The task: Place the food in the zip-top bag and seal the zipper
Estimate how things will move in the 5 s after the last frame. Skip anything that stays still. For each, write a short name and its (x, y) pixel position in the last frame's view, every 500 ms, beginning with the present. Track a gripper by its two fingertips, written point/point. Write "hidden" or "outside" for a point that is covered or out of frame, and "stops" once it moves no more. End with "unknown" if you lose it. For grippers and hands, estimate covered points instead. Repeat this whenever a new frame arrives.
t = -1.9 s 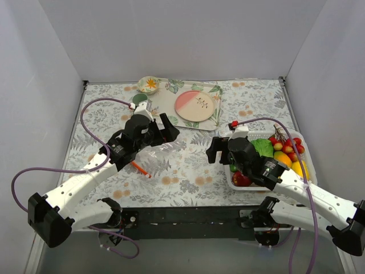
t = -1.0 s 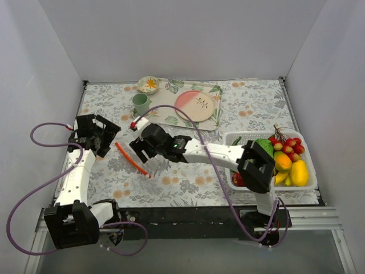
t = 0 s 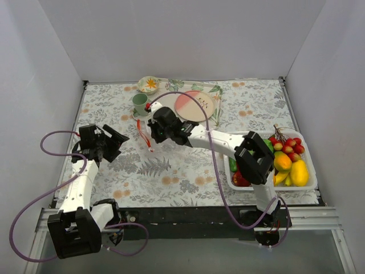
clear zip-top bag with orange zipper: (166, 141) (168, 143) (165, 141) (163, 139) (163, 138) (159, 142) (147, 145) (143, 144) (134, 135) (146, 138) (148, 143)
robot's left gripper: (120, 151)/(128, 138) (128, 144)/(132, 134) (133, 142)/(136, 133) (135, 142)/(138, 134) (135, 142)/(138, 134) (137, 140)/(137, 138) (128, 132)/(129, 132) (128, 130)/(128, 129) (122, 128)/(123, 128) (132, 113)/(133, 113) (146, 128)/(147, 128)
robot's right gripper: (152, 136)/(152, 136) (154, 138)/(154, 138) (151, 137)/(151, 137) (151, 138)/(151, 138) (150, 136)/(150, 136) (146, 140)/(146, 140) (136, 142)/(144, 134) (127, 137)/(134, 131) (136, 130)/(136, 130) (161, 133)/(161, 133) (164, 139)/(174, 135)

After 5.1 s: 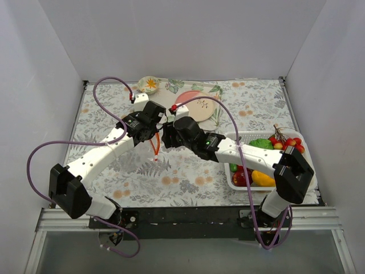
clear zip-top bag with orange zipper: (147, 144) (148, 144) (149, 144) (151, 145) (151, 144) (150, 144) (151, 143) (152, 143) stops
green chili pepper: (233, 156) (233, 156) (233, 156) (233, 156) (233, 156) (233, 156) (233, 156) (233, 156) (233, 156) (235, 153) (229, 135)
robot's left gripper: (147, 129)/(148, 128) (150, 128)/(150, 128) (149, 128)/(150, 127) (142, 129)/(143, 129) (151, 128)/(152, 128) (154, 128)/(155, 128) (157, 128)/(158, 128) (159, 128)/(159, 128) (159, 128)/(160, 128) (160, 129)/(161, 129) (163, 128)/(164, 128)
robot's right gripper: (162, 137)/(173, 134) (156, 128)/(165, 126) (156, 127)/(159, 126) (177, 124)/(177, 124) (167, 126)/(173, 125) (166, 120)/(175, 118) (222, 132)/(231, 132) (237, 141)/(245, 144) (234, 141)/(240, 143) (237, 139)/(237, 139) (236, 122)/(236, 122)

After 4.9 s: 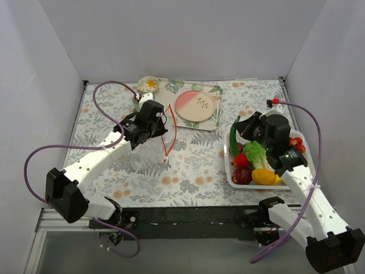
clear zip-top bag with orange zipper: (154, 143) (157, 142) (158, 142) (158, 142) (157, 140) (159, 139) (160, 139) (161, 138) stops
green chili pepper: (234, 138) (198, 116) (174, 119) (172, 123) (151, 153) (151, 153) (153, 152) (157, 151) (160, 151) stops
orange-green mango: hidden hidden hidden hidden (282, 160) hidden hidden hidden (282, 162) (281, 159) (279, 151)
robot's right gripper: (236, 124)/(236, 124) (201, 100)/(201, 100) (177, 106)/(177, 106) (173, 109)/(175, 109) (175, 114)/(184, 115) (235, 126)/(249, 130) (263, 149)/(282, 156) (277, 155)/(296, 168) (276, 156)/(293, 169) (277, 154)/(291, 163) (276, 148)/(291, 158)

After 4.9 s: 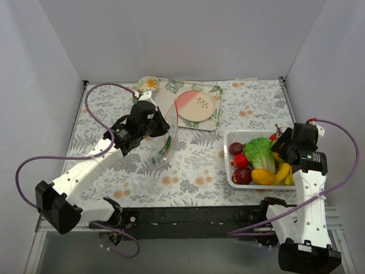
clear zip-top bag with orange zipper: (163, 138) (163, 138) (164, 141) (165, 142) (167, 142) (169, 142) (169, 141) (171, 137) (174, 133) stops
green chili pepper: (162, 150) (162, 150) (160, 153) (157, 154) (155, 155) (158, 157) (160, 156) (166, 153) (176, 144) stops
orange-green mango: (281, 152) (262, 143) (214, 129) (190, 124) (188, 128) (179, 138) (165, 155) (168, 152) (174, 149) stops
yellow-orange lemon: (263, 177) (263, 177) (263, 177) (263, 177) (263, 177) (263, 177) (263, 177) (263, 177) (263, 177) (261, 176) (253, 176)
robot's left gripper: (169, 126)/(170, 126) (170, 127)/(170, 127) (172, 128)/(173, 128) (173, 130)/(174, 129) (176, 129)/(176, 129) (178, 129)/(179, 129) (178, 129)/(179, 128) (177, 126)/(178, 125) stops
robot's right gripper: (276, 148)/(291, 159) (262, 141)/(275, 150) (207, 130)/(220, 134) (185, 122)/(199, 125) (185, 130)/(199, 132) (181, 127)/(198, 130) (200, 124)/(219, 127) (252, 151)/(271, 160) (256, 167)/(275, 178) (253, 167)/(271, 176) (246, 154)/(259, 160)

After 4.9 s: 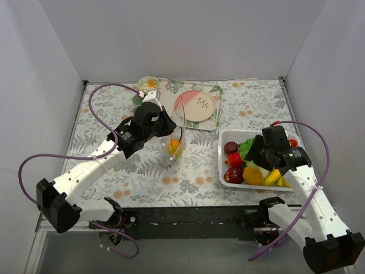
clear zip-top bag with orange zipper: (174, 132) (174, 132) (174, 132) (174, 133) (174, 133) (175, 135) (177, 139) (178, 141) (179, 137) (180, 135) (176, 132)
yellow-orange lemon: (253, 176) (253, 176) (253, 176) (253, 176) (252, 172) (239, 156) (209, 129) (186, 118) (188, 122) (181, 143) (176, 146)
robot's right gripper: (246, 158)/(257, 163) (246, 161)/(265, 169) (244, 166)/(263, 174) (244, 170)/(264, 176) (245, 168)/(261, 173) (237, 152)/(252, 158) (199, 116)/(212, 120) (178, 109)/(190, 113) (181, 115)/(194, 119) (181, 117)/(198, 120) (192, 111)/(210, 113)

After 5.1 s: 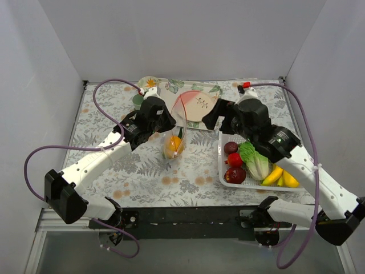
bright red pomegranate: (234, 160) (234, 160) (234, 160) (234, 160) (234, 160) (234, 159) (233, 152) (213, 127) (189, 118) (185, 120) (179, 138)
robot's right gripper: (203, 118)/(222, 121) (223, 161)/(239, 164) (228, 163)/(244, 168) (226, 156)/(243, 162) (228, 156)/(243, 162) (229, 156)/(243, 161) (226, 148)/(240, 152) (210, 125)/(223, 128) (177, 110)/(189, 111) (180, 119)/(193, 119) (174, 117)/(191, 117)

